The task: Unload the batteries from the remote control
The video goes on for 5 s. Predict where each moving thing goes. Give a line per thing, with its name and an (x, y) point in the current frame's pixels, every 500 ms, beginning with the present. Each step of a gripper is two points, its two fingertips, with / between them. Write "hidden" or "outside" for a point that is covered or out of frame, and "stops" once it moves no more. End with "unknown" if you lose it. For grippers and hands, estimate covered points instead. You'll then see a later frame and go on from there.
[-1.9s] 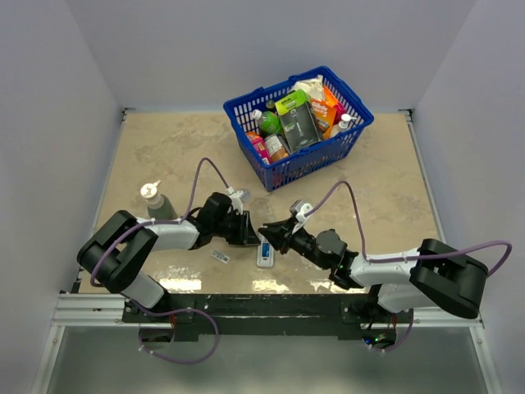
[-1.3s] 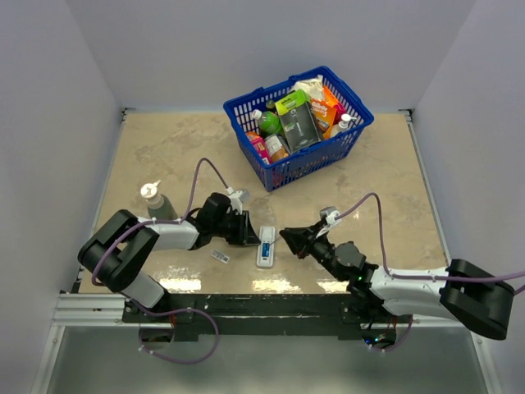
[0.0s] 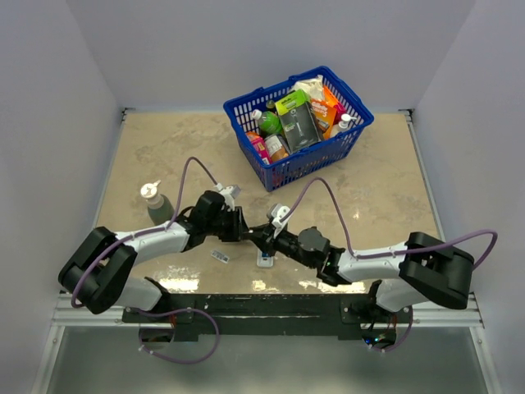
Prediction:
blue battery: (264, 250) (264, 250) (264, 250) (264, 250) (263, 250) (263, 250) (262, 249) (257, 246) (254, 245) stops
thin clear-handled screwdriver: (256, 236) (272, 240) (266, 244) (269, 240) (275, 241) (281, 243) (282, 243) (276, 240) (273, 238) stops
robot's left gripper: (247, 236)/(253, 236) (246, 236)/(252, 236) (247, 237)/(253, 237) (248, 236)/(254, 236) (254, 242)/(258, 242) (255, 244)/(259, 244) (251, 238)/(255, 238) (241, 233)/(248, 234) (243, 238)/(248, 238) (246, 241)/(250, 241) (241, 232)/(245, 232)
robot's right gripper: (246, 235)/(248, 232) (264, 239)/(266, 236) (260, 243)/(265, 239) (265, 238)/(269, 234) (277, 238)/(281, 236) (282, 241)/(285, 239) (281, 241)/(284, 239) (272, 237)/(275, 236) (269, 236)/(273, 234) stops

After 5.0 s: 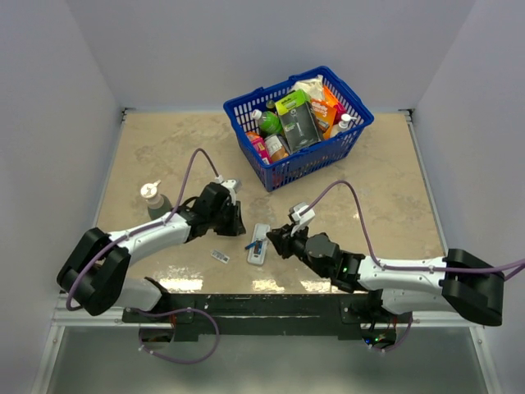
blue battery: (252, 245) (225, 248) stops
thin clear-handled screwdriver: (271, 236) (268, 236) (269, 236) (272, 237) (273, 237) (274, 238) (271, 239) (267, 239) (278, 244) (283, 242) (283, 239)
robot's left gripper: (240, 230)/(245, 231) (235, 230)/(240, 230) (239, 228)/(244, 229) (246, 240)/(251, 241) (249, 247)/(254, 248) (251, 246)/(256, 247) (249, 239)/(256, 240) (250, 243)/(255, 244) stops
robot's right gripper: (268, 233)/(271, 231) (265, 233)/(268, 231) (267, 233)/(270, 231) (270, 234)/(274, 232) (271, 234)/(275, 232) (271, 235)/(274, 232) (267, 236)/(270, 233) (260, 239)/(263, 235) (275, 243)/(278, 240) (282, 243)/(285, 240) (284, 235)/(287, 233)

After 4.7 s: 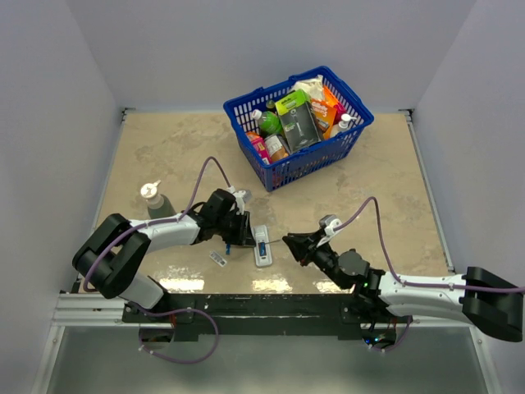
blue battery: (263, 249) (263, 248) (261, 246) (274, 237) (296, 225) (311, 214) (320, 208) (324, 205) (324, 204) (323, 205) hidden
thin clear-handled screwdriver: (284, 239) (283, 240) (280, 241) (278, 242) hidden hidden hidden (334, 192) (334, 191) (327, 195) (311, 214)
robot's left gripper: (251, 243)/(255, 244) (251, 243)/(255, 244) (251, 242)/(255, 242) (251, 241)/(256, 242) (251, 239)/(255, 240) (249, 216)/(259, 218) (232, 209)/(255, 217) (226, 205)/(250, 214) (223, 204)/(248, 213) (214, 200)/(239, 211) (207, 197)/(233, 209)
robot's right gripper: (284, 237)/(287, 235) (284, 238)/(287, 236) (279, 237)/(281, 235) (269, 240)/(272, 237) (273, 241)/(276, 238) (314, 190)/(318, 190) (342, 185)/(346, 186) (333, 187)/(337, 188) (335, 188)/(338, 189) (334, 177)/(338, 177) (312, 205)/(315, 205)

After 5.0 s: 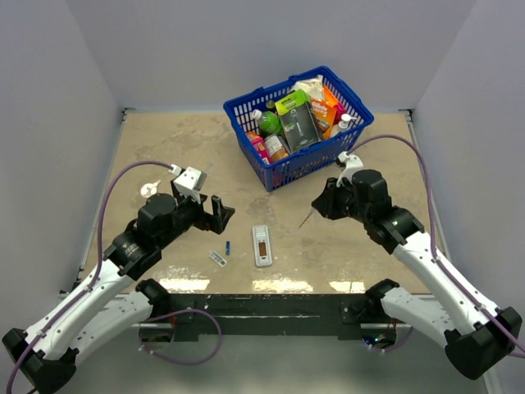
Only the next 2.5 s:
thin clear-handled screwdriver: (311, 213) (304, 231) (297, 248) stops
robot's left gripper: (207, 197)/(233, 209) (206, 196)/(232, 208) (205, 196)/(231, 207) (204, 195)/(230, 207) (199, 193)/(225, 205) (196, 189)/(222, 203)
robot's right gripper: (314, 203)/(317, 202) (297, 233)/(300, 232) (295, 231)/(298, 231) (292, 222)/(309, 224) (307, 203)/(329, 198) (313, 203)/(336, 198)

